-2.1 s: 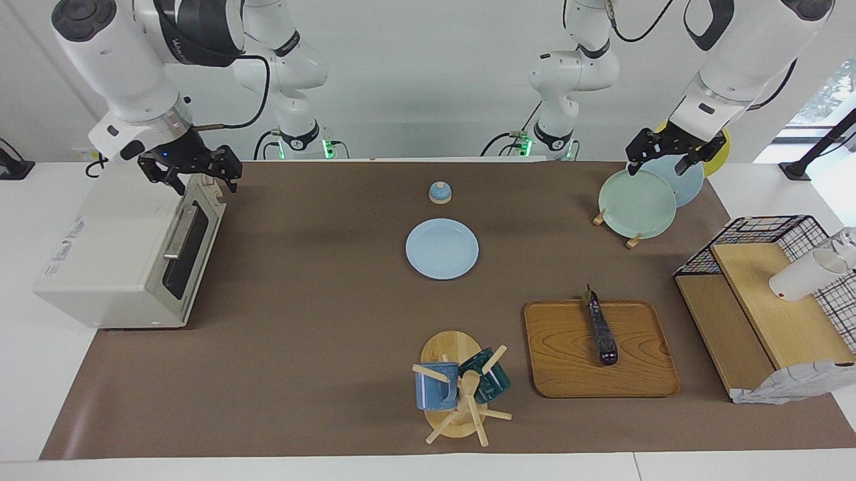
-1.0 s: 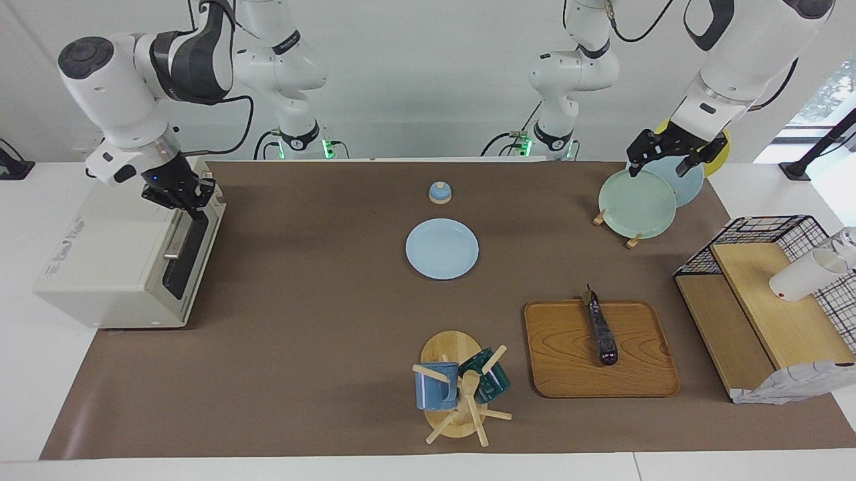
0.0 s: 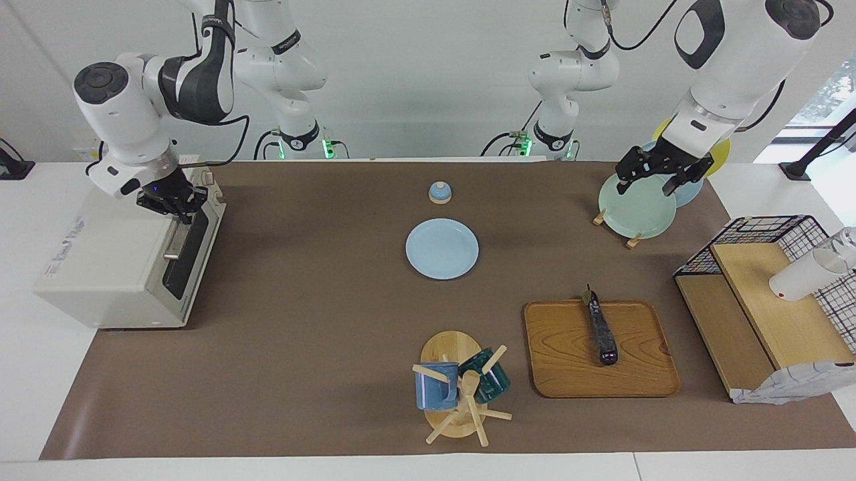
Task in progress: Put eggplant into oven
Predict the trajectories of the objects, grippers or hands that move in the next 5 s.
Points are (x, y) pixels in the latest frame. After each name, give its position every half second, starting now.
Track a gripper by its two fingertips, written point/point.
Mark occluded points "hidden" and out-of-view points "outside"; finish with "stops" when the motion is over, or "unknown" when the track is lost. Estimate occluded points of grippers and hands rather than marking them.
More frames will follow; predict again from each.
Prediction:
dark purple eggplant: (602, 329) (602, 329) (602, 329) (602, 329) (602, 329) (602, 329) (601, 306) (570, 258) (480, 216) (436, 217) (436, 231)
oven door with glass window: (191, 250) (201, 251) (224, 266) (229, 269) stops
robot's left gripper: (625, 189)/(667, 190) (609, 252)/(648, 253) (596, 305)/(633, 305) (587, 328)/(624, 329) (586, 329)/(620, 330) (594, 331)/(610, 332) (599, 323)/(612, 324) (561, 251)/(574, 250) (466, 215)/(478, 215) (425, 223)/(435, 223) (425, 231)/(444, 232)
robot's right gripper: (186, 221)/(186, 221) (219, 229)/(219, 229) (264, 259)/(265, 259) (271, 265)/(271, 265) (293, 261)/(294, 261) (296, 255)/(296, 255) (296, 255)/(297, 255) (301, 254)/(302, 254) (300, 254)/(315, 253) stops

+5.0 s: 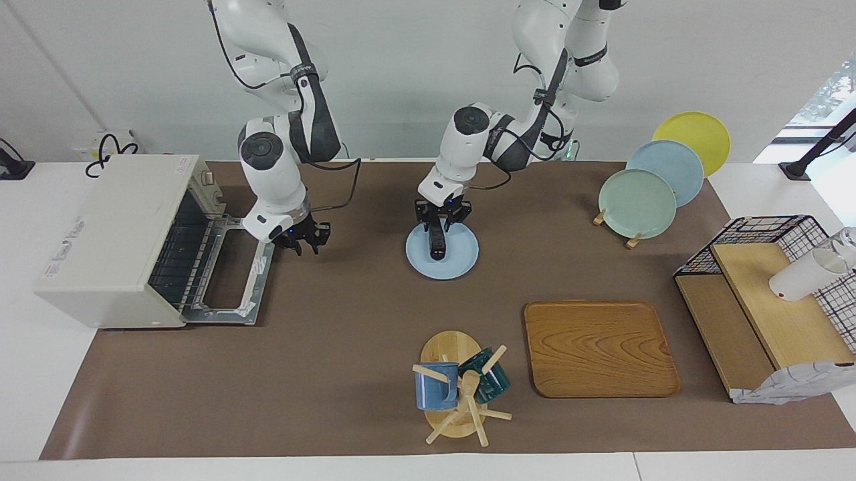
dark purple eggplant: (436, 231) (436, 232) (436, 232) (436, 232) (436, 232) (432, 233) (406, 233) (316, 233) (225, 247) (180, 252) (170, 250)
light blue plate: (441, 249) (441, 249) (441, 249) (441, 249) (441, 249) (437, 249) (414, 247) (330, 242) (241, 249) (196, 252) (190, 249)
robot's left gripper: (425, 231)/(442, 232) (468, 231)/(504, 232) (580, 230)/(617, 233) (618, 216)/(658, 216) (625, 187)/(667, 187) (634, 169)/(677, 169) (627, 177)/(670, 177) (628, 177)/(671, 177) (629, 178)/(673, 178) (631, 178)/(674, 178) (636, 177)/(679, 176)
robot's right gripper: (300, 254)/(315, 253) (316, 247)/(337, 244) (431, 213)/(448, 209) (468, 250)/(481, 247) (465, 252)/(479, 248) (471, 246)/(473, 245) (460, 239)/(461, 239) (368, 235)/(369, 235) (274, 243)/(276, 243) (223, 239)/(225, 239) (226, 239)/(227, 239)

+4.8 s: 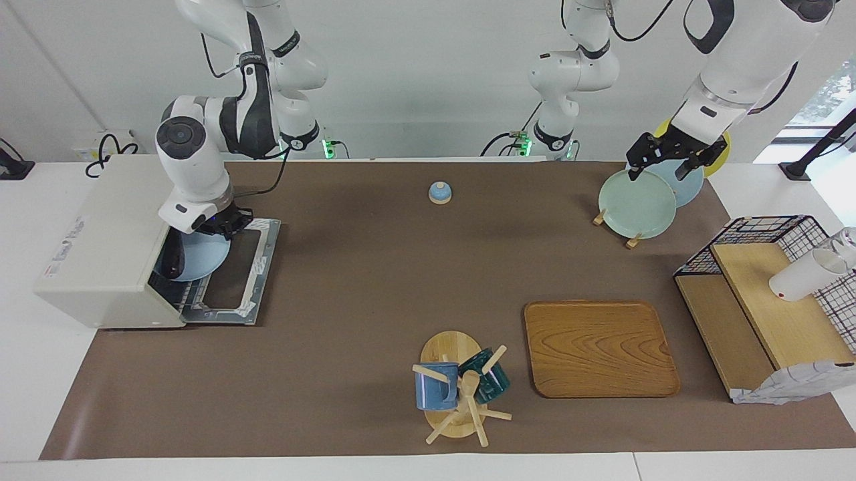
light blue plate: (191, 249) (187, 251) (189, 251) (190, 251) (190, 251) (190, 251) (179, 249) (161, 250) stops
oven door with glass window: (233, 270) (233, 270) (233, 270) (233, 270) (233, 270) (233, 270) (225, 265) (200, 253) (191, 250) stops
robot's right gripper: (228, 238)/(229, 238) (219, 240)/(224, 239) (221, 240)/(237, 236) (274, 259)/(275, 259) (275, 270)/(276, 270) (273, 270)/(273, 269) (263, 258)/(263, 257) (216, 238)/(217, 237) (183, 220)/(186, 219) (205, 202)/(231, 198) (197, 198)/(245, 193)

